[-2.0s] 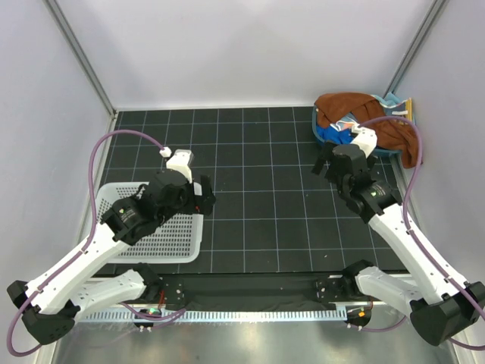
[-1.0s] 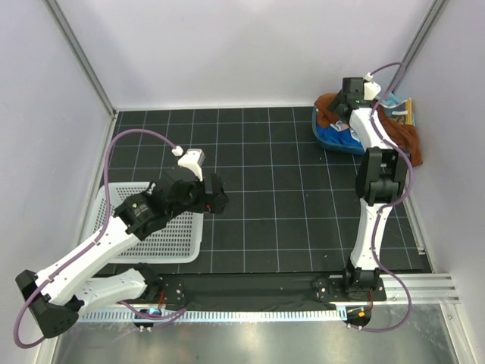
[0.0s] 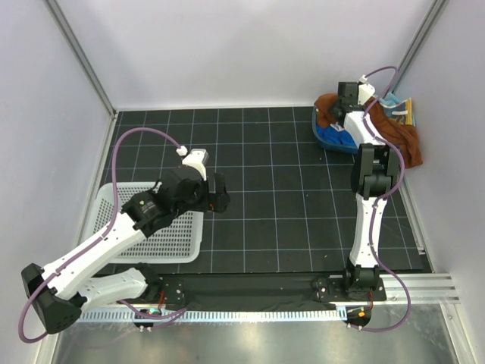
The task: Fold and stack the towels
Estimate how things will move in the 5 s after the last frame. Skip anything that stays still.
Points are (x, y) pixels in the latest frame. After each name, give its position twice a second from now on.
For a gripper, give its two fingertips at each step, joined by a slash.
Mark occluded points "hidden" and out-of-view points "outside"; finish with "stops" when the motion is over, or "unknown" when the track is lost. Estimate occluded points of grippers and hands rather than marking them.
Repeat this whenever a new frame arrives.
brown towel: (371, 124) (371, 123) (371, 122) (366, 120) (342, 126) (306, 125) (310, 133) stops
robot's left gripper: (203, 195)/(229, 198) (202, 195)/(228, 198) (201, 194)/(227, 196) (197, 192)/(224, 193) (213, 183)/(239, 183) (236, 165)/(260, 168) (245, 158)/(268, 162) (249, 156)/(271, 161) (250, 151)/(271, 157) (252, 143)/(272, 149) (255, 144)/(269, 148)
robot's right gripper: (335, 112)/(342, 118) (338, 112)/(339, 112) (350, 85)/(350, 86) (337, 82)/(338, 82) (290, 81)/(291, 81) (273, 76)/(274, 76) (279, 91)/(280, 91) (281, 92)/(282, 92) (281, 92)/(282, 92) (282, 93)/(282, 93) (285, 88)/(286, 88)

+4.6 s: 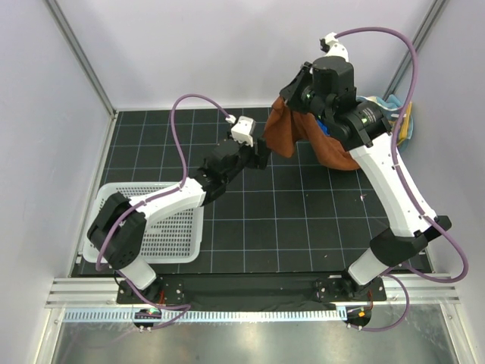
brown towel: (311, 134) (312, 133) (313, 132) (302, 138) (283, 148) (287, 170) (278, 163) (263, 146) (275, 136) (281, 161) (277, 180)
blue and yellow patterned towel: (383, 121) (383, 121) (383, 121) hidden hidden (370, 121) stops
robot's left gripper: (253, 143)/(270, 149) (256, 144)/(268, 148) (263, 146)/(263, 146) (248, 137)/(248, 137) (230, 119)/(230, 119) (218, 130)/(218, 130) (235, 107)/(235, 107) (226, 97)/(226, 97) (233, 113)/(233, 113) (204, 134)/(204, 134) (226, 118)/(226, 118)
robot's right gripper: (282, 92)/(283, 92) (286, 88)/(286, 88) (291, 89)/(292, 90) (303, 92)/(303, 92) (328, 94)/(328, 94) (324, 110)/(324, 110) (293, 98)/(293, 99) (282, 99)/(282, 100) (302, 87)/(302, 87) (331, 113)/(332, 113) (307, 112)/(308, 113)

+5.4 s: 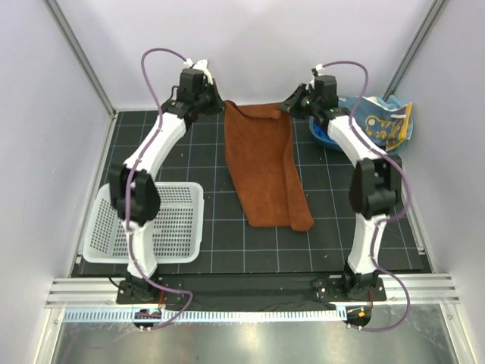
robot's left gripper: (225, 105)/(225, 105) (215, 114)/(231, 109) (242, 174)/(254, 172) (241, 206)/(257, 203) (243, 209)/(258, 207) (249, 208)/(254, 207) (254, 202)/(254, 202) (251, 196)/(251, 196) (241, 187)/(242, 186) (239, 185)/(246, 182) (229, 184)/(246, 180)
robot's right gripper: (278, 107)/(279, 108) (270, 99)/(284, 107) (280, 168)/(289, 168) (292, 202)/(301, 201) (292, 209)/(299, 208) (293, 209)/(299, 208) (284, 208)/(295, 206) (289, 214)/(293, 213) (293, 200)/(293, 200) (302, 202)/(308, 203) (302, 196)/(315, 198)

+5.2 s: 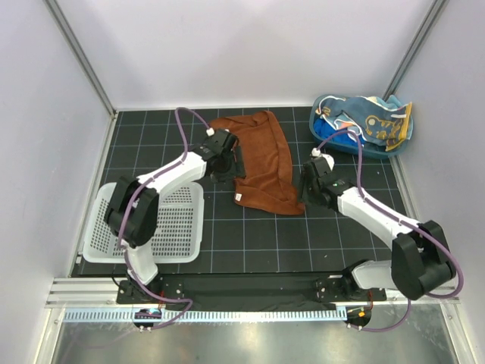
robot's left gripper: (227, 181)/(244, 177) (226, 200)/(241, 198) (233, 202)/(247, 201) (230, 201)/(244, 200) (234, 200)/(244, 200) (242, 200)/(245, 200) (243, 189)/(245, 189) (237, 205)/(246, 202) (232, 216)/(246, 215) (232, 218)/(243, 217) (241, 219)/(241, 219)
robot's right gripper: (299, 198)/(311, 200) (303, 206)/(309, 207) (307, 203)/(311, 204) (303, 199)/(313, 200) (304, 205)/(310, 206) (308, 204)/(309, 204) (309, 195)/(310, 195) (311, 209)/(314, 210) (310, 206)/(320, 207) (310, 207)/(319, 209) (312, 208)/(314, 208)

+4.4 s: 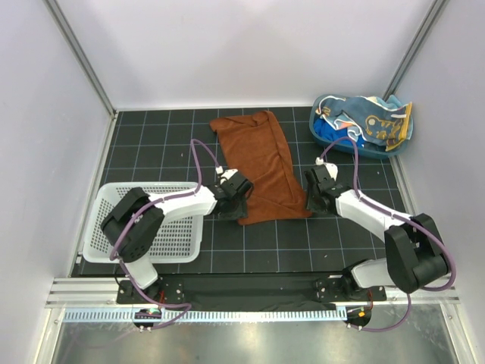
brown towel: (261, 169) (262, 170) (262, 171) (260, 181) (257, 194) (258, 198) stops
robot's left gripper: (231, 217)/(243, 216) (240, 219)/(242, 218) (236, 221)/(236, 221) (226, 232)/(226, 232) (219, 247)/(219, 247) (213, 254)/(217, 254) (234, 215)/(245, 216) (231, 144)/(242, 142) (224, 140)/(237, 138) stops
robot's right gripper: (310, 207)/(319, 209) (312, 208)/(315, 208) (314, 206)/(314, 206) (317, 220)/(317, 220) (301, 248)/(301, 248) (301, 251)/(306, 252) (285, 203)/(298, 206) (274, 138)/(283, 139) (273, 126)/(284, 124) (266, 130)/(276, 127) (265, 137)/(274, 134)

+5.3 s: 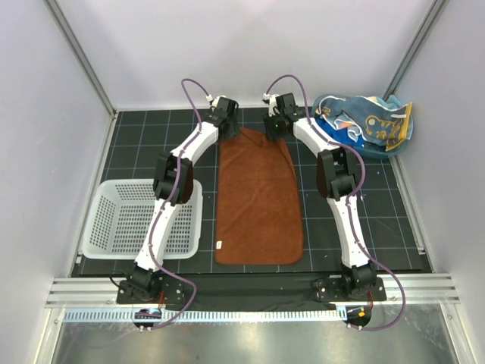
robot's left gripper: (222, 138)/(235, 134) (222, 138)/(235, 134) (222, 137)/(235, 134) (221, 130)/(235, 127) (218, 119)/(233, 115) (219, 124)/(232, 122) (220, 124)/(231, 123) (219, 124)/(229, 124) (220, 125)/(229, 125) stops
robot's right gripper: (267, 138)/(271, 137) (275, 133)/(276, 133) (287, 132)/(297, 132) (285, 123)/(295, 123) (284, 124)/(292, 124) (285, 127)/(291, 127) stops

